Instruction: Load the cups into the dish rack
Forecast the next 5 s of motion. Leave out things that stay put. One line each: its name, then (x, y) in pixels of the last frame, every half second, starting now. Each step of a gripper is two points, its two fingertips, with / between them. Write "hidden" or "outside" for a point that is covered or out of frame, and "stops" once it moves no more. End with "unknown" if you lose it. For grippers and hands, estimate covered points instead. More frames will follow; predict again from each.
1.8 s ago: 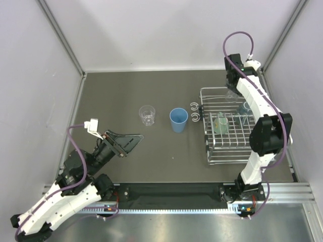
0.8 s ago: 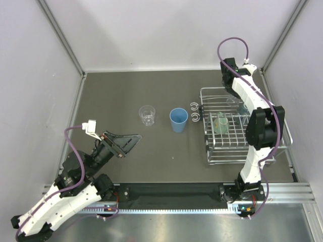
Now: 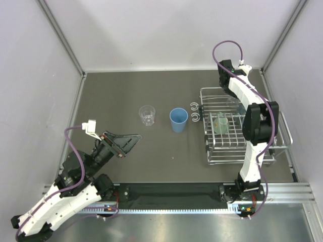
robot's left gripper: (138, 135)/(141, 135) (138, 135)/(141, 135) (138, 135)/(141, 135) (139, 135)/(144, 134) (137, 133)/(148, 131) (149, 131)/(161, 129) (159, 125)/(172, 123) (163, 123)/(176, 121) (164, 121)/(172, 119) (171, 121)/(171, 121) (162, 117)/(162, 117)
robot's right gripper: (234, 94)/(240, 97) (234, 94)/(240, 97) (232, 94)/(240, 98) (230, 94)/(241, 98) (235, 79)/(252, 85) (233, 86)/(253, 92) (235, 105)/(254, 107) (237, 109)/(256, 110) (237, 109)/(256, 111) (235, 110)/(254, 111) (221, 112)/(235, 112)

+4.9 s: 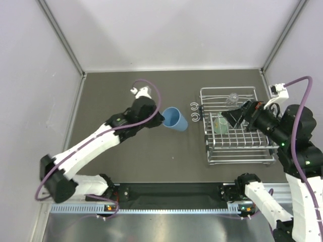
blue plastic cup: (175, 119) (169, 117) (166, 116) (168, 118) (170, 121) (169, 111) (192, 78) (208, 74) (213, 84) (215, 92) (218, 96)
robot's left gripper: (163, 118)/(163, 118) (152, 113)/(152, 113) (149, 114)/(149, 114) (151, 115)/(151, 115) (154, 118)/(154, 118) (146, 118)/(150, 116) (128, 131)/(138, 124) (124, 134)/(135, 128) (123, 135)/(135, 130) stops
robot's right gripper: (223, 111)/(239, 111) (211, 110)/(218, 108) (193, 120)/(194, 113) (180, 120)/(180, 113) (174, 119)/(174, 114) (171, 112)/(174, 108) (192, 69)/(206, 69) (207, 68)/(221, 68) (211, 77)/(223, 77) (211, 87)/(222, 87) (215, 90)/(226, 90)

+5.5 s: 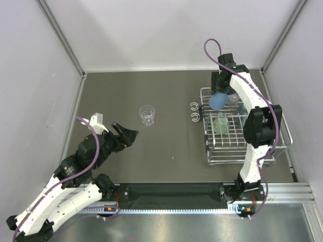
robot's left gripper: (126, 136)/(137, 131) (127, 136)/(139, 131) (128, 137)/(140, 132) (129, 137)/(140, 132) (130, 138)/(141, 133) (134, 135)/(148, 131) (135, 120)/(152, 114) (129, 120)/(142, 115) (133, 122)/(142, 118) (139, 121)/(140, 121) (142, 117)/(142, 117)
robot's right gripper: (215, 94)/(226, 94) (220, 94)/(231, 93) (220, 94)/(232, 94) (217, 94)/(234, 94) (218, 88)/(236, 89) (213, 93)/(233, 95) (225, 105)/(247, 107) (233, 109)/(255, 110) (233, 111)/(255, 112) (230, 113)/(251, 114) (224, 114)/(243, 115)

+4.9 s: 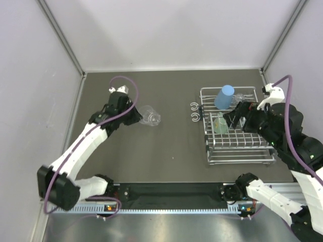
large clear faceted glass: (149, 115) (157, 119) (156, 124) (153, 124) (152, 124) (152, 123) (155, 117) (184, 94) (205, 85) (207, 90) (209, 95)
robot's left gripper: (141, 118)/(141, 118) (150, 116)/(150, 116) (151, 117)/(151, 117) (150, 117)/(150, 118) (149, 117)/(149, 117) (148, 117)/(148, 117) (148, 114)/(149, 117) (135, 124)/(145, 120) (131, 129)/(143, 126) stops
robot's right gripper: (225, 114)/(245, 115) (197, 117)/(207, 113) (186, 126)/(184, 117) (166, 135)/(164, 123) (160, 129)/(158, 119) (156, 126)/(155, 119) (155, 120)/(160, 114) (181, 94)/(194, 92) (202, 80)/(216, 79) (202, 87)/(214, 86) (205, 96)/(217, 95)

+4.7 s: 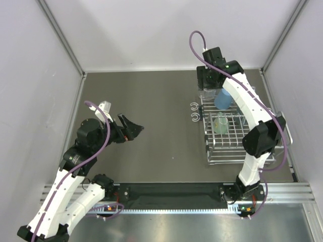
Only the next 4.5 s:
large clear faceted glass: (207, 92) (210, 97) (212, 103) (211, 104) stops
robot's left gripper: (131, 129)/(143, 127) (132, 130)/(144, 127) (132, 130)/(144, 127) (132, 130)/(144, 127) (132, 130)/(144, 127) (132, 131)/(144, 128) (132, 131)/(144, 128) (137, 132)/(148, 128) (141, 136)/(149, 134) (144, 144)/(148, 145)
robot's right gripper: (202, 89)/(215, 87) (205, 100)/(217, 99) (209, 104)/(221, 102) (208, 104)/(220, 103) (208, 108)/(219, 106) (205, 108)/(222, 106) (208, 102)/(226, 100) (212, 100)/(231, 99) (218, 121)/(234, 119) (224, 141)/(234, 134)

